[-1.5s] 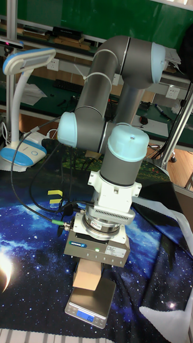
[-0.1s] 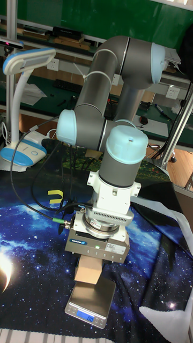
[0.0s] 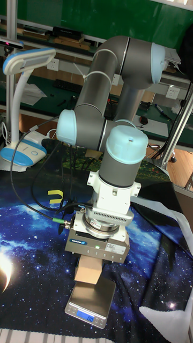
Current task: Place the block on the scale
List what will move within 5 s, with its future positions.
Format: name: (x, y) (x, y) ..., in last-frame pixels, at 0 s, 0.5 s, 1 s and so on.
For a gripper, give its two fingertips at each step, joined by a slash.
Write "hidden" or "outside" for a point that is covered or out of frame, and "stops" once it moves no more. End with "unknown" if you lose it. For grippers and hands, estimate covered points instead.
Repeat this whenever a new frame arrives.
tan wooden block: (89, 267) (93, 273) (96, 280) (98, 286) (93, 290) (91, 291) (92, 290) (93, 289) (94, 289) (95, 290) (96, 291)
robot gripper: (78, 266)/(101, 270) (81, 273)/(105, 277) (84, 280)/(108, 284) (85, 286)/(110, 290) (80, 289)/(105, 295) (79, 289)/(103, 296) (80, 287)/(104, 295) (81, 286)/(105, 294) (82, 286)/(106, 294) (83, 287)/(107, 296) (83, 288)/(107, 297)

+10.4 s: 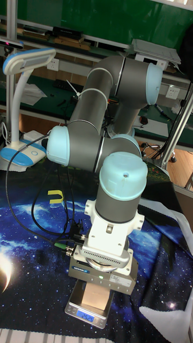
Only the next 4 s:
robot gripper: (84, 288)/(108, 294) (82, 288)/(112, 294) (81, 285)/(113, 291) (79, 282)/(114, 288) (78, 274)/(113, 281) (78, 263)/(112, 272) (79, 260)/(103, 267) (81, 260)/(93, 263) (82, 259)/(86, 260)

